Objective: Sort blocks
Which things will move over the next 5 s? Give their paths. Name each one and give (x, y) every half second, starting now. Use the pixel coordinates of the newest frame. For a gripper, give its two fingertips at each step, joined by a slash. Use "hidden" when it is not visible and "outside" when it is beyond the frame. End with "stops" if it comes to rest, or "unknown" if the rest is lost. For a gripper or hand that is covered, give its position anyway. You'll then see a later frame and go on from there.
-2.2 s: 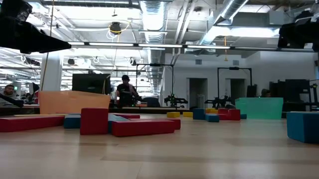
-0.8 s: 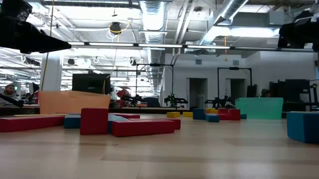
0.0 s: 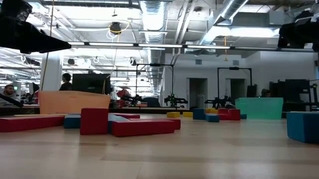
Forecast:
robot's left gripper: (71, 45)/(69, 45) (71, 43)/(68, 42) outside outside outside outside (143, 22)/(131, 23) (158, 50)/(150, 53) (139, 78)/(131, 80) (129, 97)/(120, 99) (138, 110)/(128, 114)

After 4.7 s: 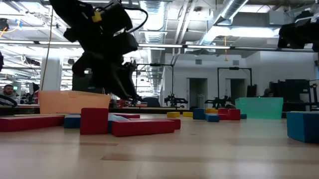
flat red plank: (121, 117) (119, 115) (118, 116) (116, 117) (115, 117) (117, 117) (120, 98) (99, 78) (89, 85) (86, 89) hidden
robot's left gripper: (134, 98)/(124, 100) (139, 109)/(130, 114) (132, 114)/(120, 118) (127, 116)/(116, 120) (127, 116)/(117, 120) (130, 115)/(124, 117) (135, 97)/(129, 98) (111, 78)/(107, 79) (99, 82)/(99, 82) (97, 88)/(98, 88) (98, 88)/(99, 88)

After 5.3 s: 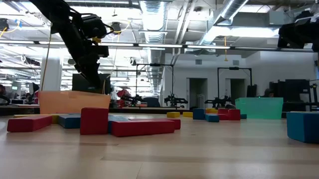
yellow cylinder block: (214, 113) (214, 113) (214, 113) (214, 113) (214, 113) (214, 113) (214, 113) (214, 113) (214, 113) (215, 113) (217, 100)
robot's left gripper: (98, 87)/(100, 87) (106, 83)/(107, 82) (122, 44)/(118, 37) (127, 37)/(121, 30) (127, 60)/(125, 56) (133, 80)/(131, 78) (139, 76)/(137, 74) (141, 74)/(138, 73) stops
robot's right gripper: (296, 30)/(281, 32) (295, 18)/(280, 22) outside/(277, 1) outside/(252, 5) (252, 41)/(238, 46) (224, 89)/(216, 84) (218, 104)/(214, 100) (220, 111)/(220, 111) (211, 111)/(214, 112) (207, 116)/(210, 116) (205, 107)/(206, 107)

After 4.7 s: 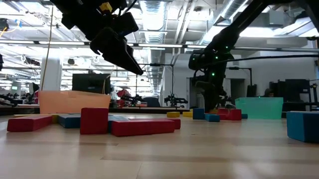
blue rectangular block: (71, 121) (71, 121) (71, 121) (71, 121) (71, 121) (71, 121) (71, 121) (71, 121) (71, 121) (70, 121) (64, 122)
yellow cylinder block: (216, 113) (218, 92) (243, 89) (255, 99) (254, 115) stops
flat blue plank: hidden hidden hidden hidden hidden hidden hidden hidden hidden (132, 117) (140, 117)
robot's left gripper: (142, 73)/(139, 73) (143, 72)/(139, 72) (142, 73)/(138, 73) (130, 80)/(121, 80) (122, 85)/(113, 84) (101, 93)/(87, 90) (86, 92)/(65, 89) (104, 95)/(92, 100) (88, 121)/(75, 125) (118, 111)/(106, 117) (121, 117)/(108, 123)
robot's right gripper: (206, 115)/(208, 115) (205, 93)/(205, 93) (235, 84)/(236, 83) (246, 100)/(249, 100) (241, 100)/(248, 99) (231, 84)/(234, 85) (227, 74)/(221, 77) (215, 94)/(207, 95) (218, 91)/(208, 93) (213, 89)/(205, 92) (211, 87)/(202, 90)

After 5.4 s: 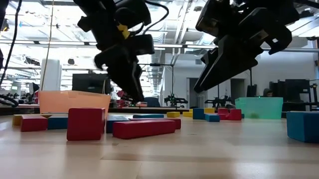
flat blue plank: (149, 117) (154, 114) (172, 117) (176, 117) (177, 117) (180, 117) (186, 117) (158, 94) (82, 33) hidden hidden
robot's left gripper: (142, 100)/(139, 101) (148, 116)/(149, 118) (155, 115)/(156, 120) (166, 107)/(170, 110) (173, 107)/(179, 110) (172, 122)/(176, 126) (170, 118)/(170, 121) (147, 95)/(145, 96) (75, 32)/(67, 27) outside outside
robot's right gripper: (203, 89)/(197, 91) (208, 94)/(202, 96) (212, 96)/(205, 97) (225, 115)/(220, 113) (231, 111)/(225, 110) (225, 111)/(220, 110) (222, 110)/(218, 108) (200, 96)/(197, 96) (196, 93)/(193, 93) (197, 93)/(193, 93) (194, 83)/(189, 86)

